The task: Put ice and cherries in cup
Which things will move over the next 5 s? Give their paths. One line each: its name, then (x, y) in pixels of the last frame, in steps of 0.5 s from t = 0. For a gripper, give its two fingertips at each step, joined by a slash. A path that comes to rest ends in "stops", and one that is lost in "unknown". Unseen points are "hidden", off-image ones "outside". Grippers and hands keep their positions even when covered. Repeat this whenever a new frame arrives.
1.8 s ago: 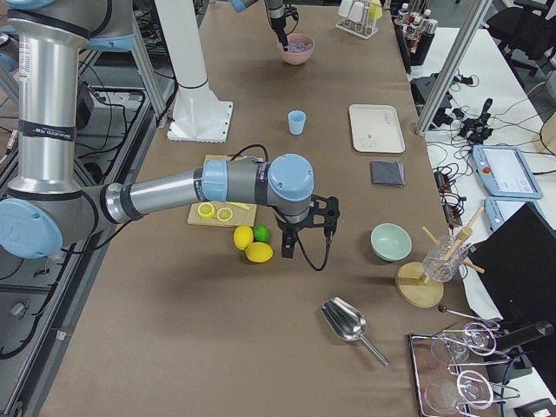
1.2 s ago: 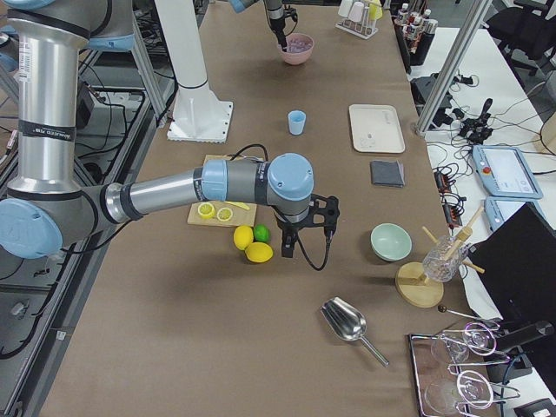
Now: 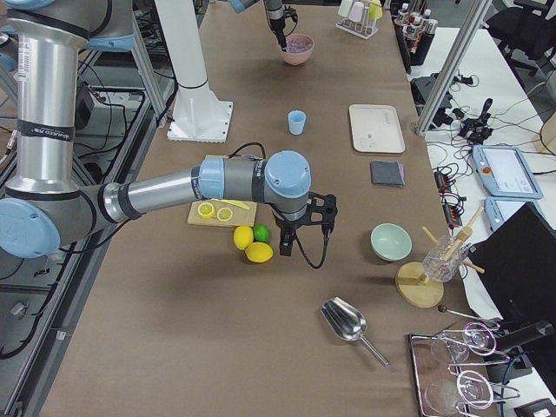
clear ice cube: (288, 48) (288, 48) (288, 48) (288, 47) (289, 44) (291, 41) (302, 43) (306, 52) (301, 72) (295, 93) (296, 102)
robot's left gripper: (281, 48)/(284, 55) (281, 49)/(284, 55) (281, 49)/(284, 55) (282, 48)/(284, 55) (285, 44)/(287, 50) (289, 40)/(292, 45) (301, 40)/(304, 46) (308, 48)/(311, 54) (304, 71)/(307, 77) (295, 92)/(298, 98) (297, 105)/(300, 111)

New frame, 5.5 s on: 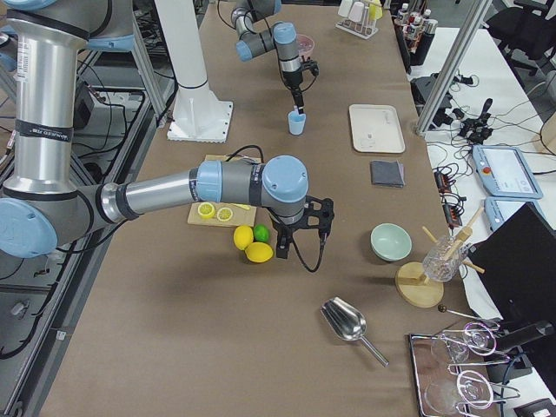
dark red cherries: hidden hidden hidden hidden hidden (302, 205) (302, 205) (302, 205) (302, 205) (302, 204) (306, 184)
robot's left gripper: (298, 109)/(301, 115) (297, 107)/(301, 116) (298, 103)/(301, 112) (313, 71)/(314, 81) (331, 46)/(332, 55) (339, 32)/(341, 41) (343, 26)/(345, 36) stops
robot's right gripper: (290, 220)/(285, 251) (290, 220)/(285, 251) (290, 219)/(286, 250) (303, 207)/(302, 236) (317, 189)/(319, 215) (309, 179)/(317, 200) (304, 189)/(312, 208) (304, 190)/(312, 208) (305, 198)/(312, 213) (308, 200)/(310, 203) (311, 193)/(311, 193)

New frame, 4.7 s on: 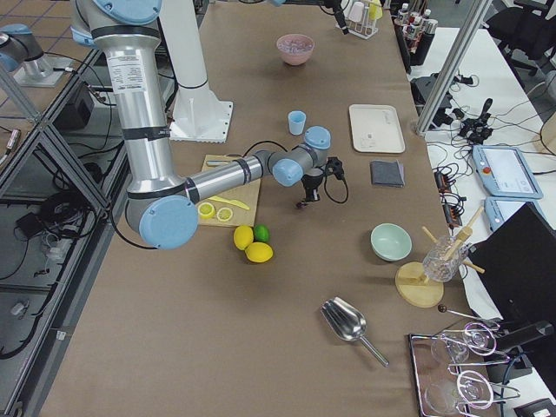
dark red cherries: (301, 204) (309, 173) (312, 142) (304, 115) (299, 116) (295, 118) stops
robot's left gripper: (344, 27)/(346, 36) (344, 26)/(347, 35) (346, 19)/(346, 29) (344, 6)/(341, 16) outside/(339, 7) outside/(340, 6) outside/(341, 8) outside/(338, 7) outside/(326, 5) outside outside
robot's right gripper: (309, 201)/(309, 201) (314, 181)/(314, 181) (321, 136)/(321, 136) (311, 112)/(311, 112) (303, 114)/(303, 114) (301, 113)/(301, 113) (301, 111)/(301, 111) (302, 105)/(303, 114) (311, 109)/(312, 126) (318, 156)/(323, 175) (320, 214)/(322, 240)

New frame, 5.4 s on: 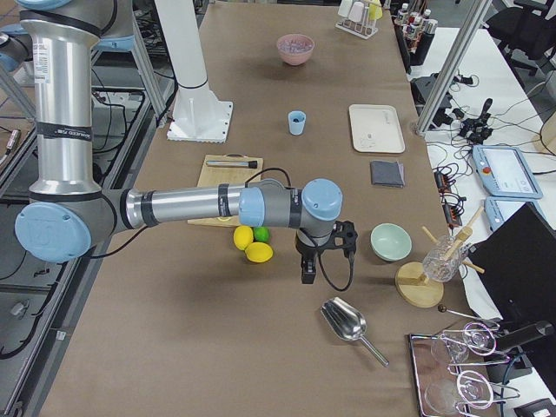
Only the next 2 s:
robot's right gripper: (305, 249)/(305, 279) (294, 265)/(292, 297) stops

